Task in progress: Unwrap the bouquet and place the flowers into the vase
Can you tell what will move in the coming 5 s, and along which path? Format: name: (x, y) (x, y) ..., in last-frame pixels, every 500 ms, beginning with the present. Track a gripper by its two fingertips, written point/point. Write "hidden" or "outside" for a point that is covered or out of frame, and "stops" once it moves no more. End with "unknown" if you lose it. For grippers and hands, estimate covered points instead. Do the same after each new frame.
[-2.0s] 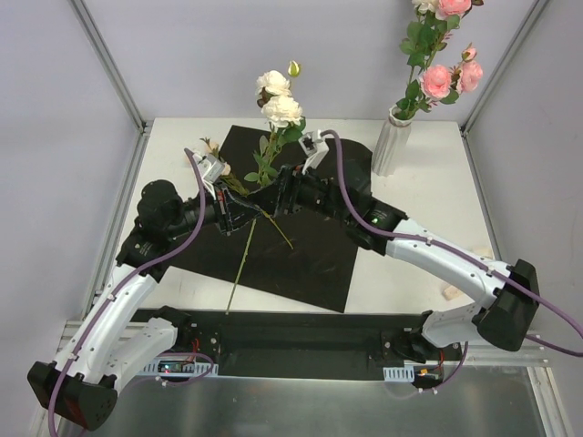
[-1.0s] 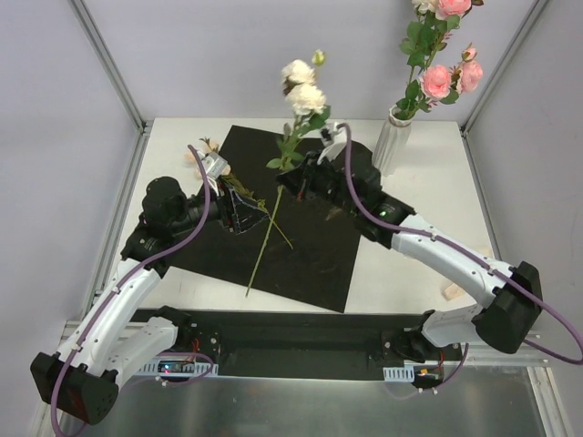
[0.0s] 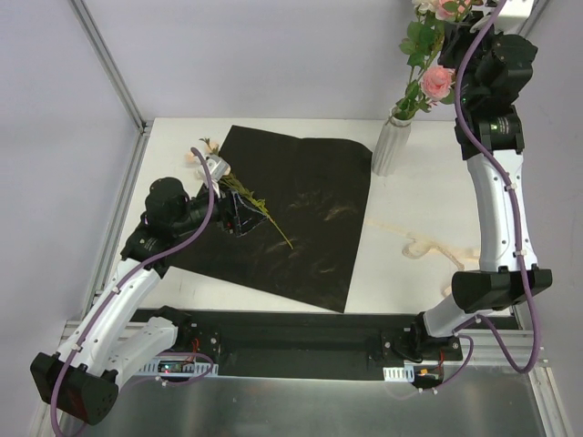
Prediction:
cream rose stem: (468, 11) (474, 13) (474, 13) (461, 23) (432, 46) (404, 58) (380, 69) (383, 73) stops
robot's left gripper: (254, 205)/(266, 214) (254, 206)/(266, 214) (254, 206)/(266, 215) (254, 206)/(266, 214) (254, 206)/(266, 215) (254, 206)/(266, 215) (253, 206)/(266, 215) (251, 215)/(264, 211) (263, 218)/(278, 211) (263, 209)/(277, 203) (259, 217)/(269, 212)
robot's right gripper: (453, 21)/(453, 21) (468, 16)/(468, 16) (473, 11)/(473, 11) (459, 22)/(459, 22) (425, 62)/(425, 62) (394, 79)/(397, 78) (386, 95)/(408, 90) (336, 146)/(363, 142) (305, 220)/(328, 215) stops

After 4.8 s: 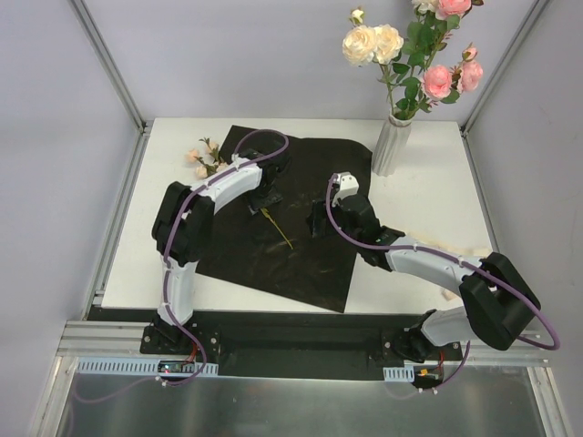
small peach flower stem: (232, 184) (232, 184) (232, 184) (225, 183) (236, 185) (260, 191) (266, 202) (270, 211) (269, 207) (339, 158) (414, 106)
robot's left gripper: (258, 214)/(270, 209) (262, 217)/(269, 213) (265, 216)/(266, 215) (255, 215)/(255, 215) (249, 215)/(249, 215) (259, 226)/(259, 226) (263, 245)/(263, 245) (267, 245)/(267, 245) (268, 248)/(268, 248) (256, 241)/(269, 242) (258, 231)/(276, 234)
robot's right gripper: (307, 218)/(330, 213) (308, 218)/(330, 213) (308, 218)/(330, 213) (308, 218)/(330, 213) (295, 213)/(317, 210) (261, 202)/(277, 211) (259, 207)/(268, 215) (265, 213)/(274, 219) (269, 214)/(269, 214) (289, 189)/(289, 189) (393, 161)/(393, 161)

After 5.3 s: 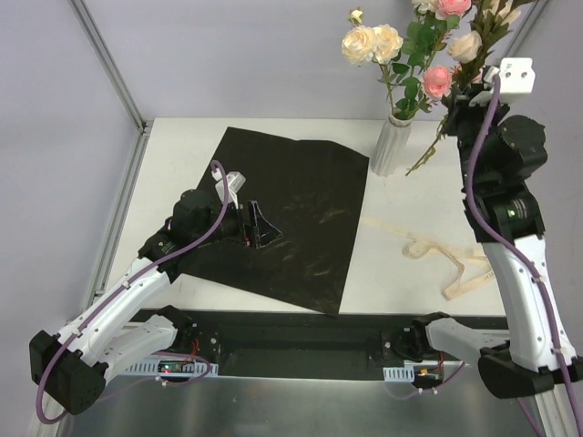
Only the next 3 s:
small peach flower stem: (465, 71) (446, 48) (436, 44) (427, 51) (418, 61) (413, 75) (412, 82)
robot's right gripper: (458, 87)/(458, 87) (451, 42)/(451, 42) (447, 27)/(447, 27) (429, 41)/(429, 41) (410, 75)/(411, 75) (397, 101)/(416, 99) (401, 137)/(437, 143)

